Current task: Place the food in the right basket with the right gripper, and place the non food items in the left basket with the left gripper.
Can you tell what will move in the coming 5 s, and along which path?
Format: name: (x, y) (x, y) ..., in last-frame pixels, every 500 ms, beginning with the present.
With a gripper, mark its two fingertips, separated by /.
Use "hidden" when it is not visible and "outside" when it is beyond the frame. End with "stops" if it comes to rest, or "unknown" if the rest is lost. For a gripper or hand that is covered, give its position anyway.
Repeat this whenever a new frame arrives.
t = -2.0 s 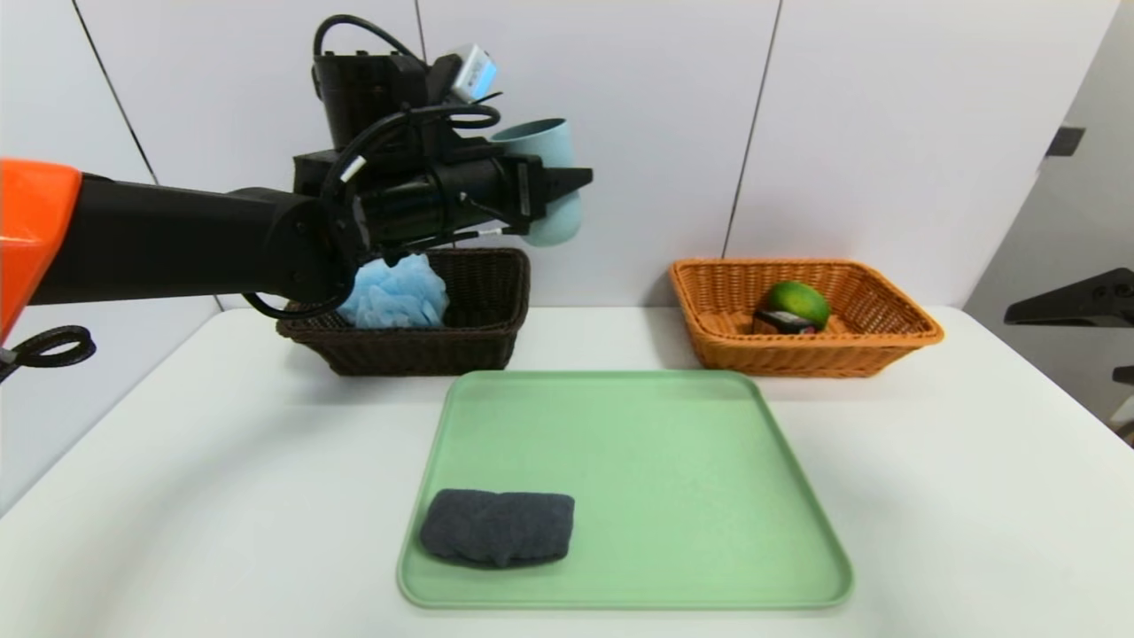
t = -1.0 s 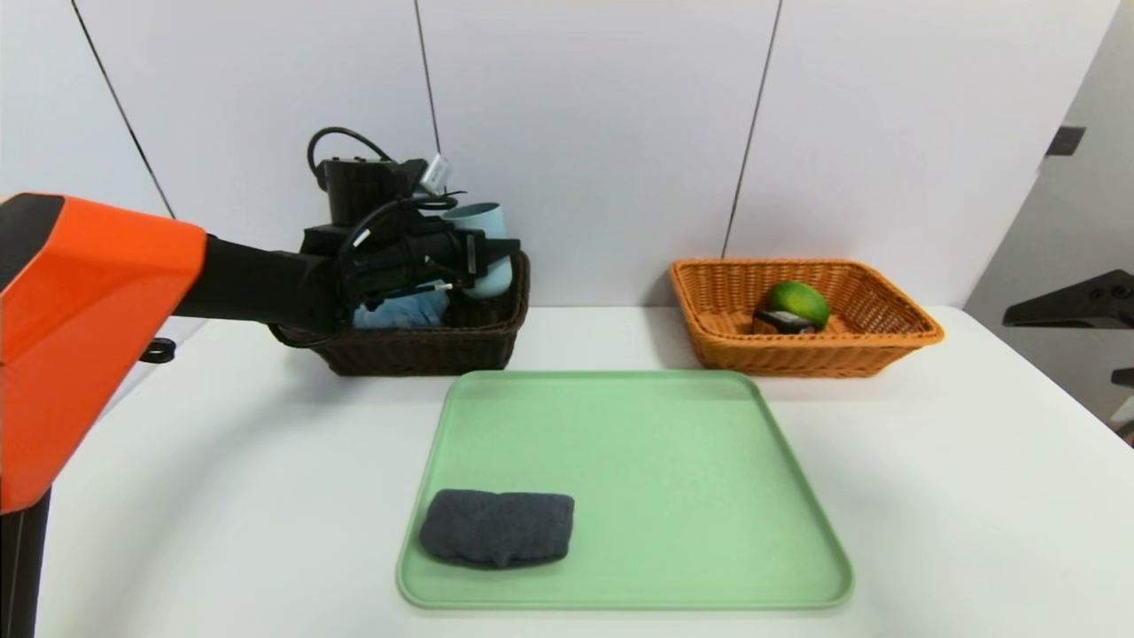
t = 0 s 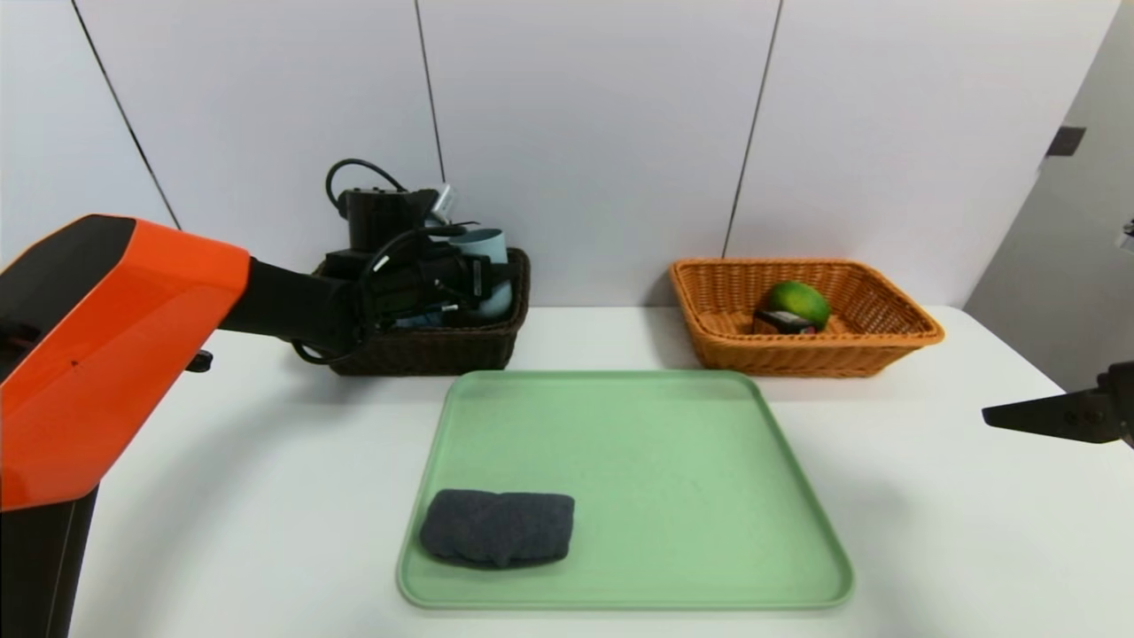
light blue cup: (480, 276) (474, 279) (468, 283) (466, 293) (466, 298) (465, 298) (464, 298) (464, 298) (464, 298) hidden (464, 298)
robot's left gripper: (480, 262)/(516, 265) (478, 265)/(513, 270) (468, 267)/(503, 274) (462, 276)/(505, 284) (434, 226)/(489, 232) (401, 265)/(482, 233) (393, 411)/(491, 334) (432, 495)/(523, 405) (448, 544)/(537, 449) (436, 549)/(519, 460) (429, 553)/(507, 469)
robot's right gripper: (992, 420)/(1088, 398) (995, 422)/(1091, 400) (997, 423)/(1094, 401) (1002, 422)/(1098, 400) (1000, 425)/(1096, 403) (989, 419)/(1090, 414) (986, 411)/(1086, 415) (979, 393)/(1076, 406) (977, 384)/(1074, 400) (975, 386)/(1072, 401) (966, 377)/(1062, 393)

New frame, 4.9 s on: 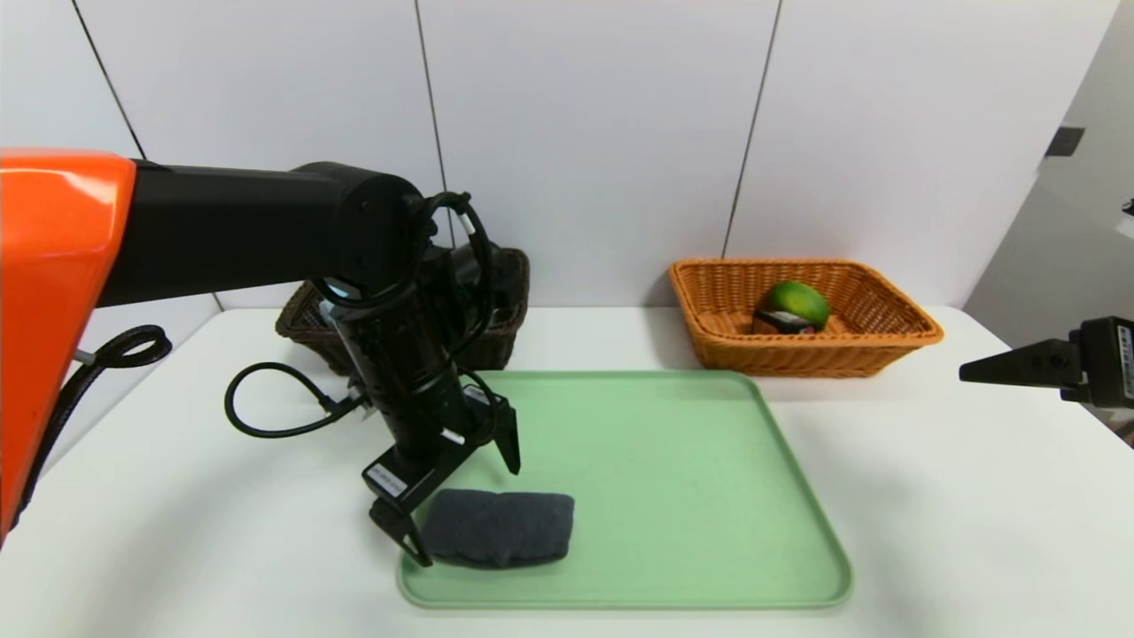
dark gray rolled towel: (498, 526) (498, 526) (503, 530) (508, 535) (514, 539) (529, 496) (491, 361) (406, 255) (380, 251) (386, 266) (396, 269)
robot's left gripper: (429, 552)/(507, 467) (447, 553)/(522, 472) (460, 561)/(535, 482) (463, 565)/(524, 504) (501, 538)/(512, 528) (517, 498)/(529, 487) (480, 355)/(493, 346) (390, 231)/(403, 227) (361, 231)/(371, 228) (371, 257)/(380, 253) (372, 260)/(385, 255)
robot's right gripper: (968, 378)/(1064, 394) (961, 371)/(1055, 388) (960, 365)/(1054, 383) (960, 363)/(1053, 381) (961, 362)/(1055, 381) (962, 361)/(1056, 380) (959, 362)/(1052, 380) (954, 348)/(1047, 366) (953, 328)/(1048, 344) (946, 336)/(1042, 351) (941, 341)/(1036, 356)

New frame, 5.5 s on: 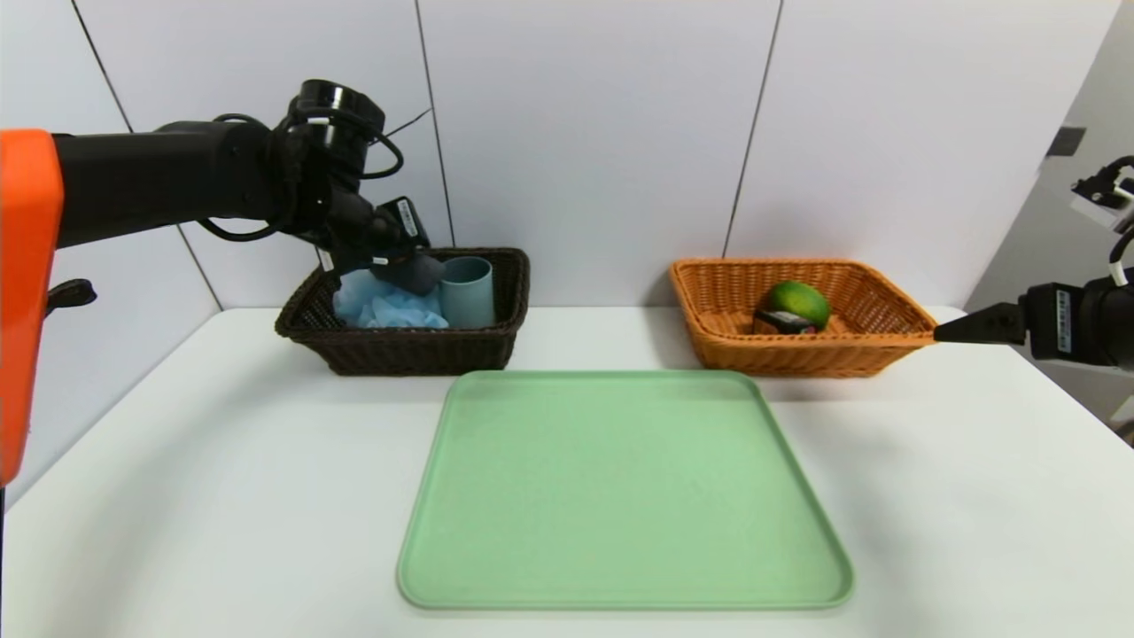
robot's left gripper: (373, 262)/(423, 242) (371, 247)/(436, 220) (364, 237)/(435, 208) (348, 227)/(423, 203) (362, 221)/(438, 201) (393, 219)/(468, 206) (406, 217)/(481, 213) (396, 208)/(472, 215) (355, 146)/(442, 146) (260, 183)/(369, 174) outside/(92, 205)
robot's right gripper: (940, 340)/(1035, 354) (939, 341)/(1034, 355) (939, 342)/(1033, 356) (937, 344)/(1031, 358) (931, 346)/(1025, 359) (930, 347)/(1024, 360) (927, 349)/(1020, 362) (922, 351)/(1014, 364) (922, 348)/(1014, 360) (943, 291)/(1041, 277) (1041, 371)/outside

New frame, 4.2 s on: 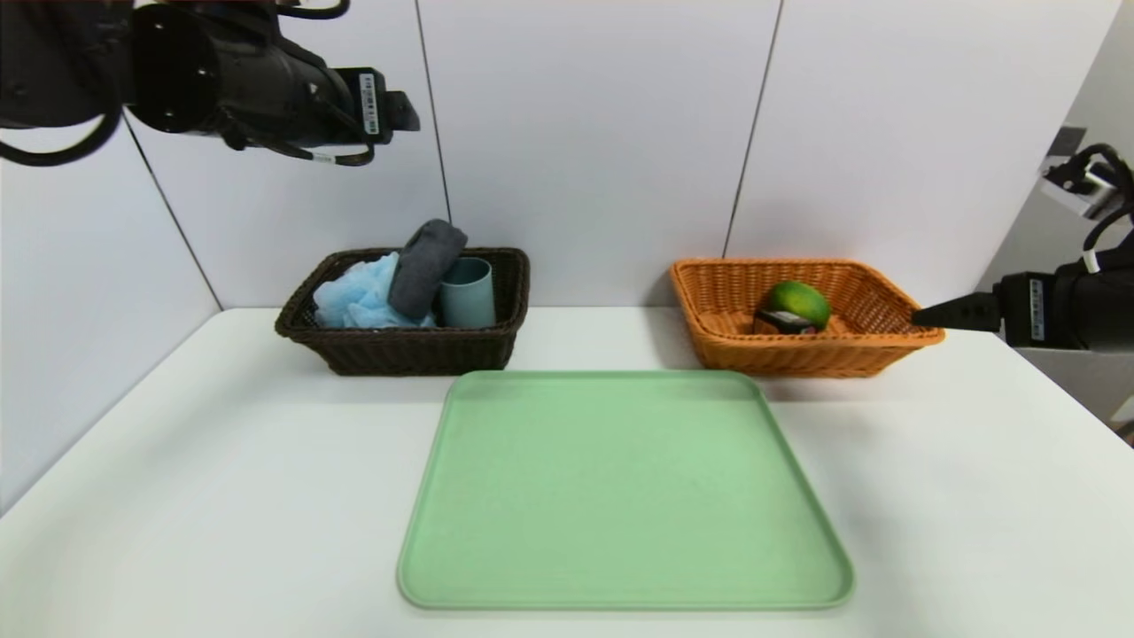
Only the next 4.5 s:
robot's left gripper: (320, 126)/(416, 123) (147, 195)/(272, 168) outside outside outside outside/(31, 578) outside outside outside outside
robot's right gripper: (920, 327)/(1010, 332) (974, 295)/(1083, 278) (1116, 437)/outside outside outside outside outside outside outside outside

